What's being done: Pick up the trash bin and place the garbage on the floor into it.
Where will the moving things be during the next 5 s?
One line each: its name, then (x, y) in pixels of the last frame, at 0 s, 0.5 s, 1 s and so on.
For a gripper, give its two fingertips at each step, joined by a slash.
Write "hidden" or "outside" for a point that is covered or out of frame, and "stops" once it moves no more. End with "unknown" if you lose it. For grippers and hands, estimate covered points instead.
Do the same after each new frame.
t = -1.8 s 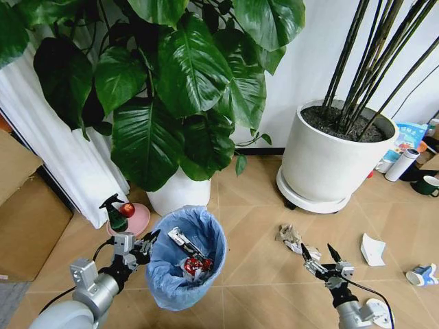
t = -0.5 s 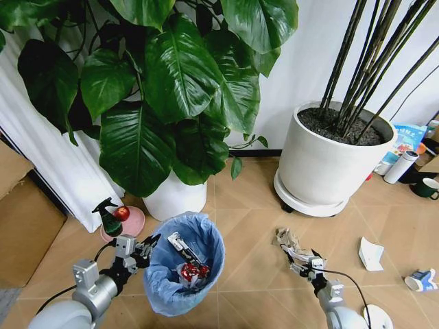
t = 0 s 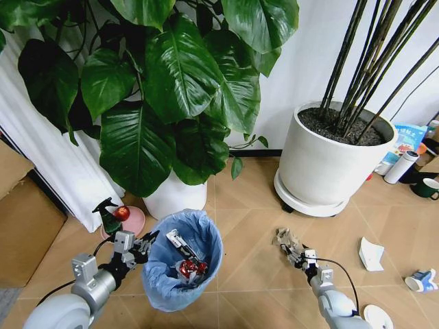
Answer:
trash bin with blue liner: (182, 260) (183, 259) (189, 259) (189, 258) (188, 257) (185, 256) (185, 256) (184, 255) (184, 255) (183, 254) (185, 251)
crumpled brown paper: (292, 246) (289, 245) (292, 248) (293, 249) (293, 249) (294, 250) (294, 251) (295, 249) (296, 246) (298, 244) (297, 236)
robot's right gripper: (301, 245)/(286, 247) (297, 247)/(293, 247) (298, 246)/(298, 246) (301, 244)/(301, 244) (304, 249)/(297, 250) (311, 254)/(292, 257) (313, 254)/(293, 257) (313, 254)/(293, 257) (306, 253)/(290, 255) (301, 252)/(296, 253) (303, 248)/(303, 248)

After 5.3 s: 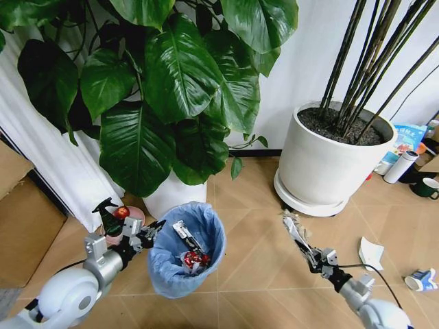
trash bin with blue liner: (187, 249) (202, 246) (206, 250) (211, 252) (214, 251) (211, 251) (201, 250) (191, 250) stops
crumpled brown paper: (297, 232) (270, 215) (249, 221) (235, 230) (226, 246) (217, 255) (206, 258) (196, 260) stops
robot's left gripper: (163, 222)/(163, 222) (179, 219)/(179, 219) (185, 223)/(185, 223) (193, 221)/(193, 221) (194, 222)/(194, 222) (194, 222)/(194, 222) (180, 222)/(180, 222) (167, 223)/(167, 223) stops
robot's right gripper: (296, 241)/(296, 241) (273, 231)/(273, 231) (252, 235)/(252, 236) (236, 229)/(236, 229) (231, 226)/(230, 233) (237, 219)/(235, 242) (287, 202)/(273, 218) (342, 241)/(319, 243) (371, 296)/(344, 291) (378, 318)/(350, 310) (372, 315)/(352, 309)

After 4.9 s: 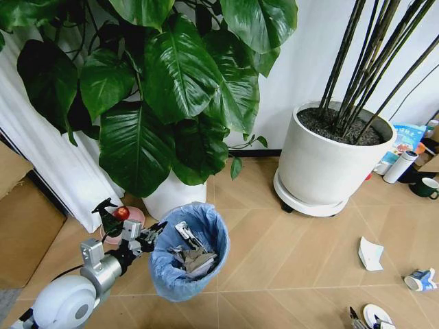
trash bin with blue liner: (189, 252) (189, 251) (190, 252) (191, 254) (192, 256) (203, 250) (213, 245) (215, 245) (217, 245) (217, 247) (208, 254)
crumpled brown paper: (195, 262) (194, 261) (195, 263) (196, 265) (197, 267) (208, 261) (219, 255) (220, 256) (221, 256) (221, 258) (213, 264)
round white lid: (378, 319) (376, 318) (366, 289) (357, 260) (347, 230) (290, 225) (233, 219) (234, 229) (235, 238) (234, 247) (226, 252)
robot's left gripper: (164, 224)/(165, 224) (164, 224)/(164, 224) (164, 224)/(164, 224) (164, 223)/(164, 223) (172, 228)/(172, 228) (183, 223)/(183, 223) (193, 216)/(193, 216) (195, 217)/(195, 217) (195, 217)/(195, 217) (196, 218)/(196, 218) (186, 225)/(186, 225)
robot's right gripper: (375, 317)/(352, 310) (365, 316)/(358, 314) (367, 319)/(367, 319) (371, 305)/(371, 305) (334, 231)/(334, 231) (269, 220)/(269, 220) (233, 230)/(233, 230) (230, 226)/(228, 233) (244, 223)/(239, 244) (264, 225)/(257, 251) (316, 226)/(301, 245)

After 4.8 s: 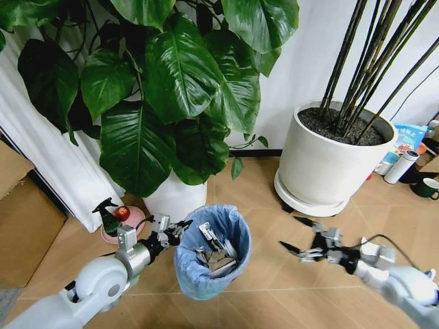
trash bin with blue liner: (212, 252) (202, 258) stops
crumpled brown paper: (217, 262) (208, 268) (206, 271) (207, 271) stops
round white lid: (230, 250) (221, 255) (220, 258) (221, 257) stops
crushed blue and white paper cup: (421, 280) (421, 280) (421, 280) (415, 281) (405, 280) (394, 280) (381, 281) (367, 281) (357, 281) stops
white paper sheet: (371, 254) (371, 254) (371, 254) (365, 254) (357, 254) (346, 254) (334, 256) (321, 256) (313, 255) stops
robot's left gripper: (190, 222)/(190, 222) (179, 229)/(180, 229) stops
robot's right gripper: (294, 220)/(283, 242) (360, 237)/(336, 244) (386, 255)/(358, 256) (375, 262)/(349, 260) (376, 262)/(350, 259) (377, 262)/(351, 260) (375, 264)/(350, 261) (376, 267)/(350, 264) (379, 273)/(354, 268) (378, 281)/(356, 266) (379, 292)/(358, 272)

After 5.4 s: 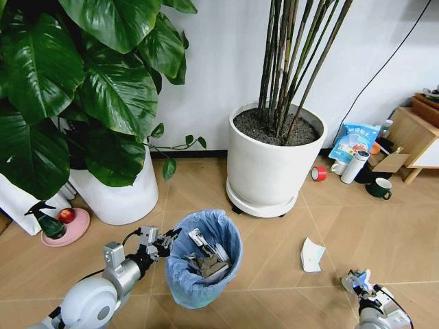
trash bin with blue liner: (204, 258) (202, 258) (201, 257) (201, 255) (202, 253) (204, 245) (219, 244) (219, 244) (219, 243) (216, 244) (211, 243)
crumpled brown paper: (208, 267) (206, 267) (206, 266) (206, 264) (207, 262) (209, 254) (225, 254) (224, 253) (223, 253) (219, 253) (215, 252)
round white lid: (222, 254) (219, 253) (219, 252) (219, 251) (219, 249) (221, 242) (236, 242) (235, 242) (234, 241) hidden hidden
crushed blue and white paper cup: (357, 281) (357, 281) (354, 275) (356, 273) (357, 248) (307, 210) (247, 199) (240, 218) (234, 236) (228, 244) (223, 243)
robot's left gripper: (179, 231)/(179, 231) (178, 230)/(178, 230) (177, 229)/(177, 229) (177, 228)/(177, 228) (178, 226)/(178, 226) (181, 217)/(181, 217) (196, 217)/(196, 217) (200, 215)/(200, 215) (198, 215)/(198, 215) (194, 215)/(194, 215) (187, 214)/(187, 214)
robot's right gripper: (371, 292)/(353, 272) (366, 292)/(349, 272) (356, 284)/(349, 275) (357, 281)/(355, 279) (363, 265)/(361, 264) (310, 216)/(308, 217) (256, 205)/(255, 207) (233, 214)/(233, 216) (239, 207)/(236, 221) (255, 200)/(249, 222) (308, 215)/(290, 217)

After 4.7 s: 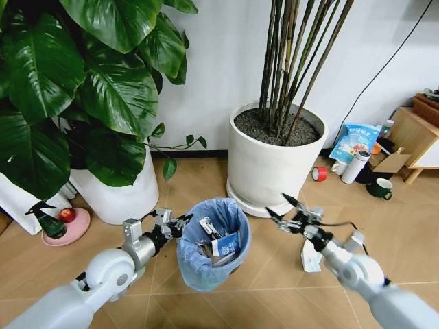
white paper sheet: (312, 255) (312, 255) (312, 255) (312, 255) (311, 255) (311, 256) (302, 245) (286, 227) (269, 213) (244, 214) (219, 215)
robot's right gripper: (279, 195)/(266, 209) (325, 235)/(305, 232) (327, 259)/(307, 252) (322, 262)/(302, 254) (314, 260)/(303, 256) (311, 261)/(311, 261) (316, 258)/(316, 258) (307, 240)/(307, 240) (275, 219)/(275, 219) (245, 212)/(245, 212) (229, 222)/(229, 222)

